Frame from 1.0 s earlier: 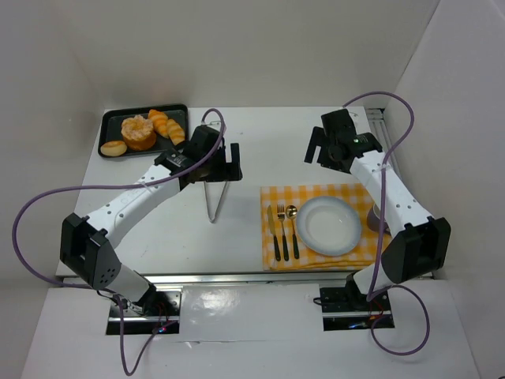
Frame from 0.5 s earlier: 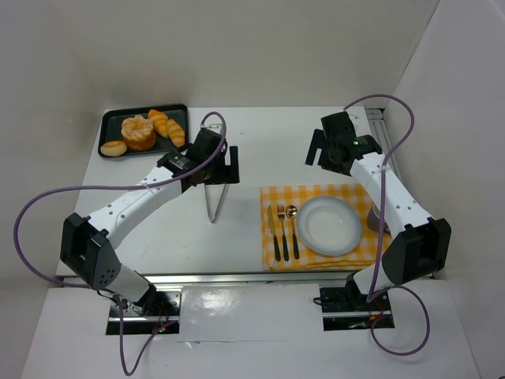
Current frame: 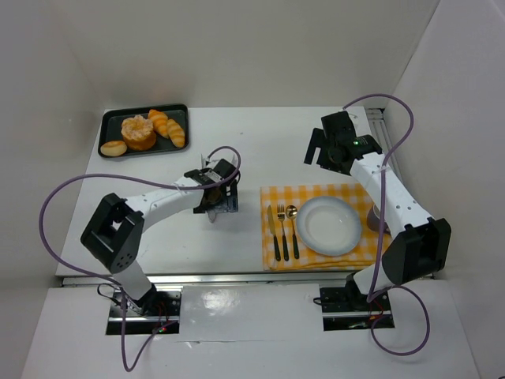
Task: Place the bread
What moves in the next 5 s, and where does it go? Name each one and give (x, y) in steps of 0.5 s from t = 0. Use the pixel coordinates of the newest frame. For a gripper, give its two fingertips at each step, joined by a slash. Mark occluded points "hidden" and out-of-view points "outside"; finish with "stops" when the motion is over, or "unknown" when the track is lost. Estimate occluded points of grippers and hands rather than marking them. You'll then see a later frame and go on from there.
metal tongs: (216, 186) (215, 186) (200, 158) (175, 139) (167, 129) (171, 132) (170, 130) (237, 174) (302, 213) (313, 218) (265, 165)
long striped bread roll: (175, 133) (175, 133) hidden (175, 133) (175, 133) (176, 133) (175, 129) (261, 162) (329, 207) (337, 219) (338, 220)
robot's left gripper: (205, 211)/(230, 209) (203, 199)/(226, 195) (211, 178)/(212, 177) (167, 138)/(174, 136) (160, 137)/(171, 134) (163, 143)/(176, 139) (167, 142)/(175, 139) (225, 168)/(234, 168) (296, 221)/(303, 224) (299, 223)/(313, 230) (252, 169)/(266, 172)
robot's right gripper: (311, 162)/(339, 169) (309, 161)/(336, 168) (308, 161)/(335, 168) (306, 157)/(334, 164) (306, 156)/(333, 164) (305, 156)/(332, 163) (305, 156)/(332, 163) (315, 134)/(344, 143) (360, 103)/(393, 119) (355, 107)/(389, 122) (351, 107)/(384, 121)

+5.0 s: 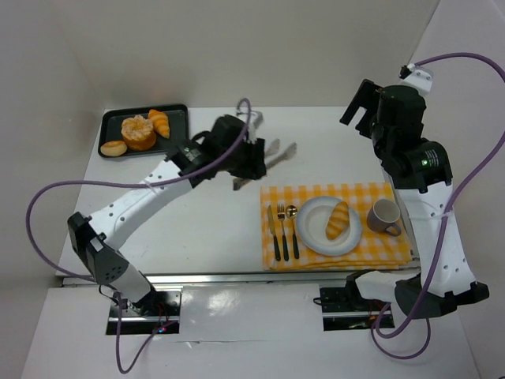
metal tongs: (264, 165) (169, 133) (162, 136) (158, 131) (190, 130) (254, 213) (276, 228) (288, 224) (240, 185) (201, 158) (188, 152)
orange croissant: (159, 123) hidden hidden (159, 122) (193, 106) (285, 186) (311, 203) (317, 218) stops
robot's left gripper: (252, 169)/(266, 172) (167, 148)/(181, 144) (159, 151)/(172, 147) (162, 142)/(164, 141) (183, 139)/(186, 138) (250, 216)/(253, 218) (272, 231)/(275, 233) (276, 232)/(288, 240) (231, 182)/(244, 185) (184, 162)/(197, 160) (179, 158)/(192, 155)
robot's right gripper: (351, 107)/(384, 121) (336, 110)/(368, 122) (332, 111)/(364, 122) (330, 112)/(361, 123) (328, 112)/(359, 123) (343, 109)/(375, 121) (349, 108)/(382, 121) (348, 108)/(381, 121) (330, 115)/(361, 125) (313, 150)/(341, 156) (310, 159)/(338, 163)

